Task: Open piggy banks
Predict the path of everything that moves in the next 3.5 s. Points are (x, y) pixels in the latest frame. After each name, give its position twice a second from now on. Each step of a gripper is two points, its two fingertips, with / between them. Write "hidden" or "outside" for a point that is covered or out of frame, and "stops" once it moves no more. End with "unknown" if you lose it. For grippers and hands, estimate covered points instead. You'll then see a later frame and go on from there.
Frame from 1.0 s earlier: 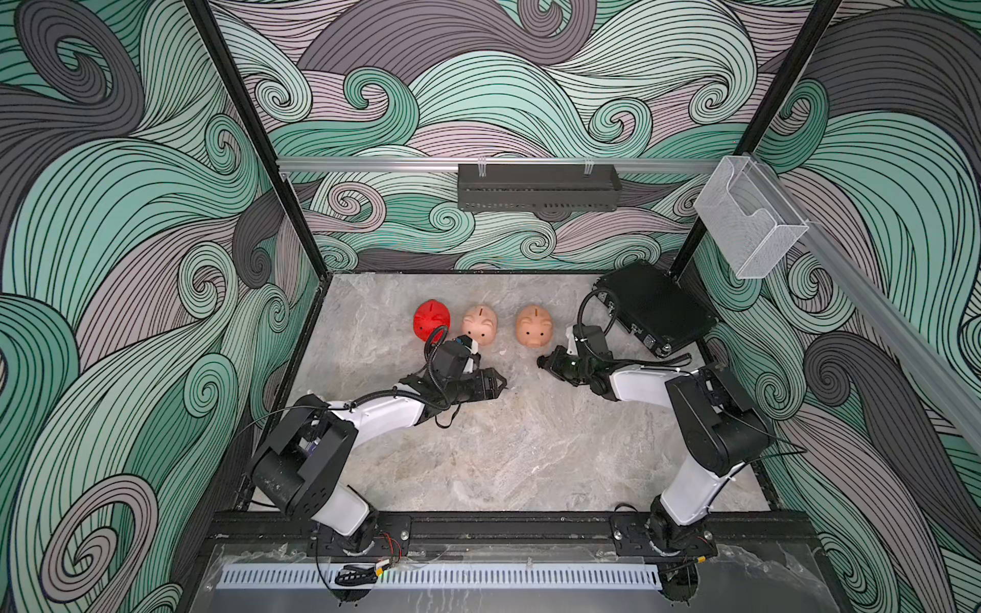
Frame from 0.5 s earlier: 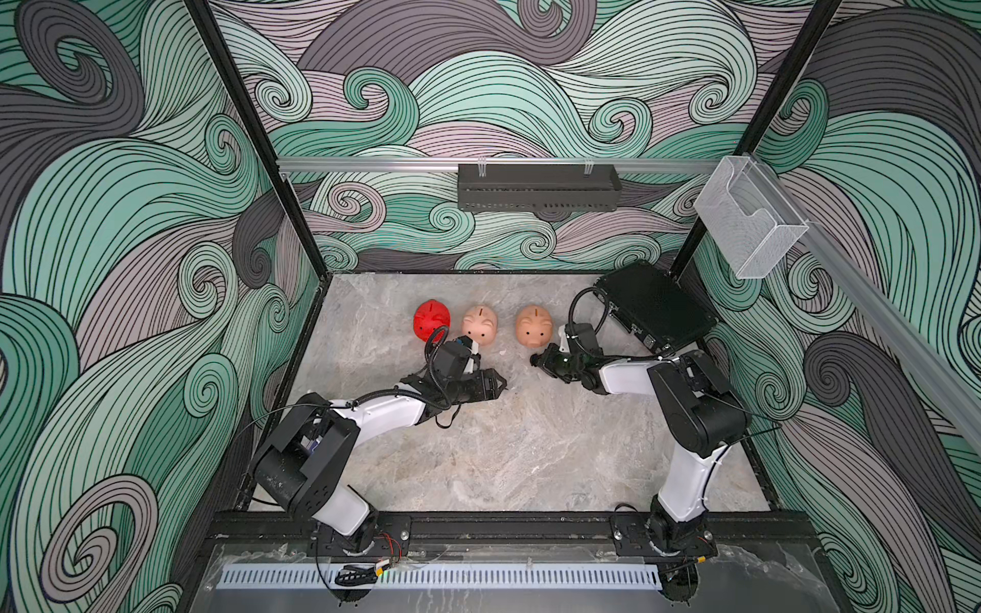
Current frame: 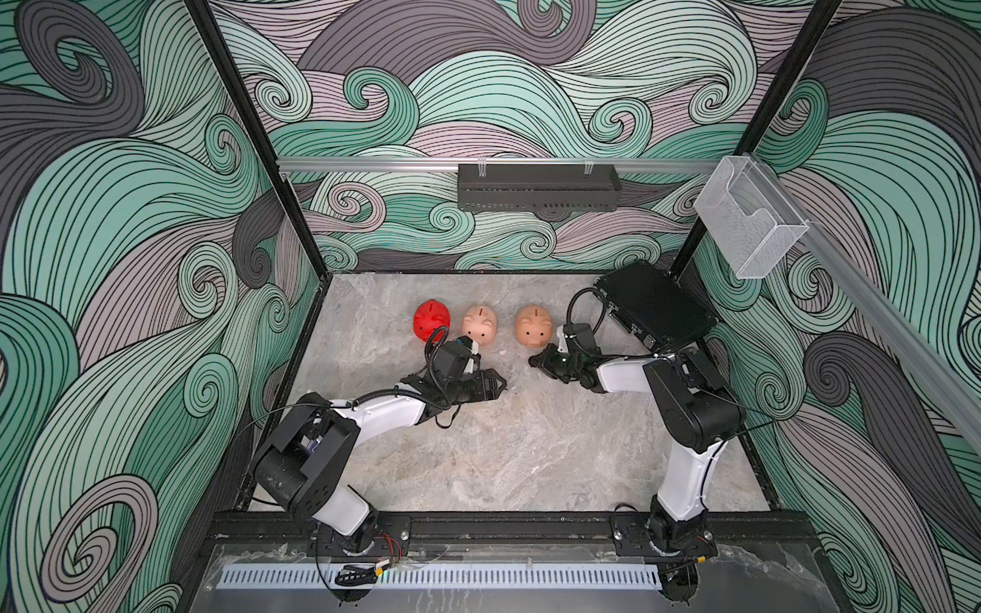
robot's left gripper: (480, 387)/(504, 383) (465, 372)/(492, 370) (396, 372)/(437, 368) (348, 358)/(390, 349) (332, 377)/(372, 366) (345, 358)/(382, 349) (355, 356)/(392, 350) (356, 354)/(392, 349)
robot's right gripper: (532, 359)/(535, 361) (540, 350)/(548, 355) (576, 350)/(608, 359) (615, 341)/(655, 353) (616, 347)/(656, 353) (619, 348)/(657, 353) (608, 351)/(644, 353) (607, 351)/(643, 352)

